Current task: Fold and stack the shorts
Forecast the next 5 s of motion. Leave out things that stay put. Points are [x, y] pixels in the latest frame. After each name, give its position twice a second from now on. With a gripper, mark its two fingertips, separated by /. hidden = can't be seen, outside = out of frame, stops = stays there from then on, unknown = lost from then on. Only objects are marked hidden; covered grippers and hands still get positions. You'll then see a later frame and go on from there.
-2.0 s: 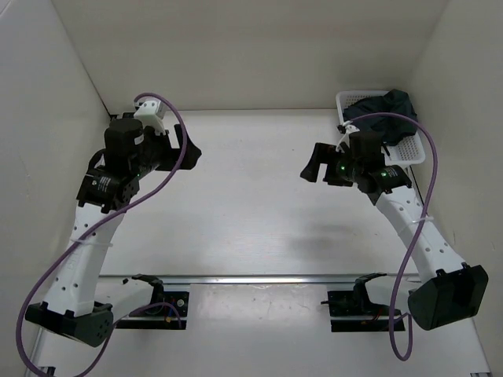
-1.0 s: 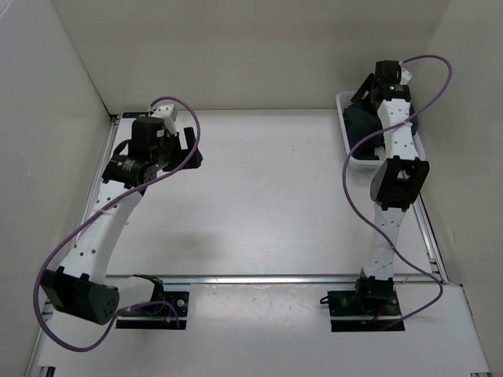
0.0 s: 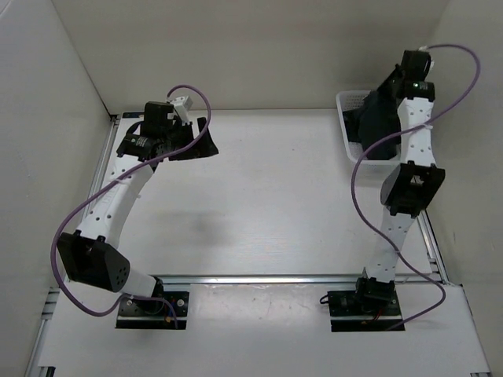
dark shorts: [380, 122] [330, 110] [275, 177] [255, 202] [256, 197] [255, 182] [239, 194] [245, 191] [248, 189] [248, 189] [260, 186]
robot's left gripper: [194, 154]/[217, 151] [165, 155]/[187, 146] [164, 173]/[184, 165] [195, 224]/[214, 212] [209, 214]/[209, 214] [183, 142]/[183, 142] [193, 117]/[193, 117] [173, 151]/[191, 140] [182, 198]/[201, 190] [175, 201]/[189, 193] [192, 204]/[192, 204]
robot's right gripper: [379, 93]/[379, 93] [326, 63]/[326, 63] [299, 189]/[314, 191] [279, 219]/[303, 221] [261, 216]/[261, 216] [315, 141]/[315, 141] [314, 120]/[318, 120] [295, 168]/[320, 169] [250, 249]/[273, 241] [214, 255]/[227, 244] [264, 245]/[264, 245]

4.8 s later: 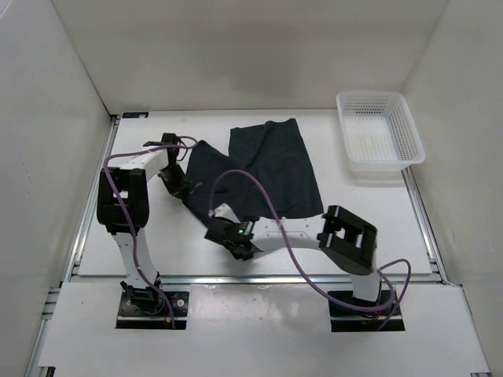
dark shorts: [254, 185] [272, 188] [273, 188] [273, 188] [271, 188] [270, 188] [271, 183] [258, 171] [229, 167] [230, 165] [230, 163]
robot's left gripper: [187, 200]/[187, 200] [180, 217]/[202, 205] [217, 178]/[241, 175] [233, 198]/[233, 198] [180, 178]/[180, 178] [178, 194]/[178, 194] [179, 193]/[179, 193] [167, 117]/[167, 117] [169, 141]/[169, 141] [157, 144]/[157, 144] [145, 150]/[145, 150]
robot's right gripper: [243, 248]/[243, 248] [282, 245]/[308, 239] [285, 229]/[310, 235] [289, 227]/[308, 242] [283, 243]/[298, 261] [287, 244]/[297, 265] [301, 246]/[301, 246] [326, 114]/[326, 114] [231, 205]/[247, 200] [188, 240]/[203, 228] [195, 220]/[200, 216]

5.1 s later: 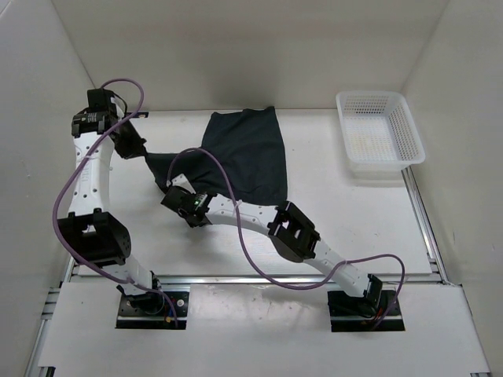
dark shorts: [230, 163] [258, 178] [264, 194] [265, 198] [268, 197] [262, 191] [238, 171] [226, 162] [226, 159] [227, 160] [232, 163]
robot's left gripper: [146, 152]/[146, 152] [153, 169]/[153, 169] [159, 212]/[176, 197] [181, 241]/[196, 228] [196, 221]/[196, 221] [193, 218]/[193, 218] [173, 222]/[173, 222] [172, 211]/[172, 211] [164, 186]/[164, 186] [165, 189]/[165, 189] [167, 181]/[174, 177]
robot's right gripper: [200, 217]/[200, 217] [280, 236]/[280, 236] [292, 249]/[320, 248] [296, 243]/[321, 254] [301, 227]/[318, 236] [326, 211]/[340, 220] [296, 173]/[301, 175] [284, 170]/[302, 177] [278, 200]/[290, 212] [275, 192]/[275, 192] [293, 200]/[293, 200]

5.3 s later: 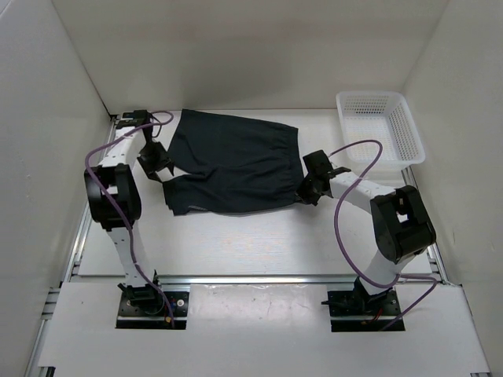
dark shorts: [234, 165] [234, 165] [234, 165] [234, 165] [234, 165] [234, 165] [234, 165] [234, 165] [234, 164] [231, 155] [239, 159]
robot's left gripper: [162, 181]/[172, 175] [172, 195]/[180, 191] [176, 200]/[182, 198] [176, 196]/[176, 196] [171, 194]/[182, 189] [180, 198]/[183, 197] [174, 202]/[185, 198] [180, 203]/[180, 203] [178, 196]/[178, 196] [171, 172]/[171, 172] [162, 141]/[162, 141]
robot's right gripper: [297, 200]/[297, 200] [297, 200]/[297, 200] [297, 201]/[297, 201] [297, 201]/[297, 201] [297, 201]/[297, 201] [297, 201]/[297, 201] [297, 201]/[297, 201] [297, 201]/[297, 201] [297, 201]/[297, 201] [300, 193]/[300, 193] [312, 132]/[312, 132]

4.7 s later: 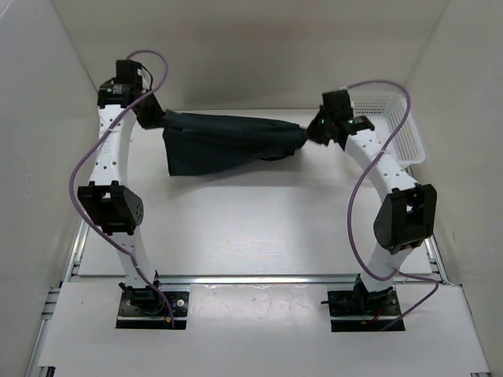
dark shorts: [226, 142] [250, 175] [249, 184] [250, 182] [251, 180] [253, 178] stops
robot's left gripper: [165, 125]/[165, 125] [170, 220]/[182, 211] [181, 246]/[192, 236] [195, 250]/[196, 250] [192, 227]/[192, 227] [190, 211]/[196, 207] [186, 216]/[201, 208] [198, 210]/[198, 210] [195, 191]/[211, 185] [191, 199]/[194, 198] [205, 200]/[214, 197]
robot's right gripper: [305, 136]/[305, 136] [315, 202]/[324, 207] [324, 222]/[332, 227] [313, 225]/[323, 233] [312, 217]/[312, 217] [316, 218]/[316, 218] stops

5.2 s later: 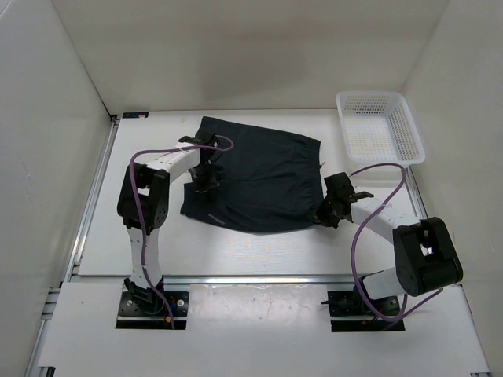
robot's left gripper: [209, 201]/[212, 200] [209, 198]/[209, 198] [210, 203]/[222, 202] [210, 209]/[219, 208] [212, 208]/[212, 208] [196, 254]/[214, 248] [193, 260]/[212, 252] [209, 254]/[213, 252] [206, 248]/[207, 247] [185, 259]/[205, 245] [198, 243]/[203, 240]
robot's right gripper: [316, 221]/[316, 221] [316, 222]/[316, 222] [316, 222]/[316, 222] [316, 222]/[316, 222] [316, 222]/[316, 222] [316, 222]/[316, 222] [317, 222]/[317, 222] [318, 225]/[318, 225] [314, 225]/[325, 231] [312, 223]/[330, 236] [315, 224]/[316, 225]

